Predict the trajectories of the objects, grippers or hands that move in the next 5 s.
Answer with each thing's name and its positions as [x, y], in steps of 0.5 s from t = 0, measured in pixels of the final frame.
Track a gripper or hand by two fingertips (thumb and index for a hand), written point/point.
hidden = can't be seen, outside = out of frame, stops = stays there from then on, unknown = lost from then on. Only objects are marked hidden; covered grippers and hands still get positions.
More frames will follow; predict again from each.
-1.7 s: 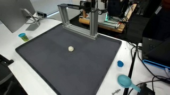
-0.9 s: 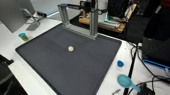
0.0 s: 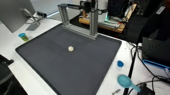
human hand: outside outside outside [163, 18]/[160, 21] outside [167, 22]/[164, 26] outside outside outside outside outside
gripper: outside outside outside outside outside outside outside [79, 1]/[87, 3] [79, 2]/[87, 4] [80, 3]/[87, 5] [81, 3]/[87, 5]

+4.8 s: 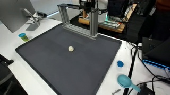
wooden roller with black grip block: [85, 15] [85, 14] [84, 14] [78, 10] [73, 7] [71, 11] [70, 14] [69, 20] [69, 26] [69, 31] [69, 37]
gripper: [80, 3]/[87, 5] [81, 3]/[87, 5] [82, 4]/[86, 4] [79, 0]/[83, 1] outside outside outside [63, 10]/[68, 12] [63, 14]/[68, 15] [65, 22]/[69, 24] [65, 27]/[69, 30]

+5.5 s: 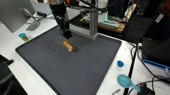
wooden roller with black grip block: [67, 40] [67, 42] [68, 41] [69, 39] [70, 38] [71, 40] [70, 42] [69, 42] [71, 41] [72, 39] [72, 38]
gripper: [63, 31]/[66, 33] [63, 33]/[67, 36] [61, 37]/[65, 40] [59, 33]/[63, 35] [67, 28]/[71, 30] [68, 30]/[72, 33] [67, 33]/[70, 35] [66, 33]/[69, 36] [66, 34]/[69, 37] [68, 34]/[71, 37] [67, 28]/[71, 31]

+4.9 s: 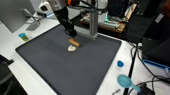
wooden roller with black grip block: [73, 38] [70, 38] [69, 40] [67, 44] [66, 44] [67, 43] [68, 42] [70, 42] [71, 41] [69, 32] [69, 32]
gripper: [68, 30]/[72, 32] [65, 27]/[69, 29] [65, 31]/[68, 34] [62, 34]/[65, 37] [58, 38]/[62, 41] [58, 32]/[62, 35] [63, 34]/[66, 36] [63, 35]/[67, 37] [65, 35]/[69, 38] [62, 23]/[68, 24] [64, 24]/[70, 24]

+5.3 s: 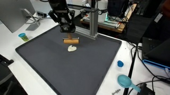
wooden roller with black grip block: [70, 36] [69, 40] [68, 44] [68, 45] [67, 44] [68, 43] [68, 42] [69, 41] [69, 36] [70, 36] [70, 39]
gripper: [63, 27]/[70, 28] [63, 36]/[69, 37] [62, 40]/[68, 39] [61, 40]/[67, 39] [61, 39]/[67, 39] [62, 38]/[67, 38] [62, 37]/[68, 38] [63, 36]/[68, 38] [63, 28]/[70, 29] [66, 27]/[72, 28] [66, 30]/[71, 32]

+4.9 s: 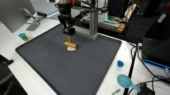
wooden roller with black grip block: [70, 39] [70, 40] [67, 46] [64, 42] [64, 37] [66, 37] [67, 39] [67, 41] [68, 43] [72, 42] [76, 41]
gripper: [66, 30]/[70, 31] [67, 32]/[71, 33] [63, 37]/[68, 38] [57, 34]/[61, 36] [61, 25]/[63, 26] [64, 27]/[65, 29] [64, 26]/[63, 29] [64, 32]/[64, 35] [65, 33]/[65, 36] [66, 33]/[67, 37] [71, 34]/[72, 37]

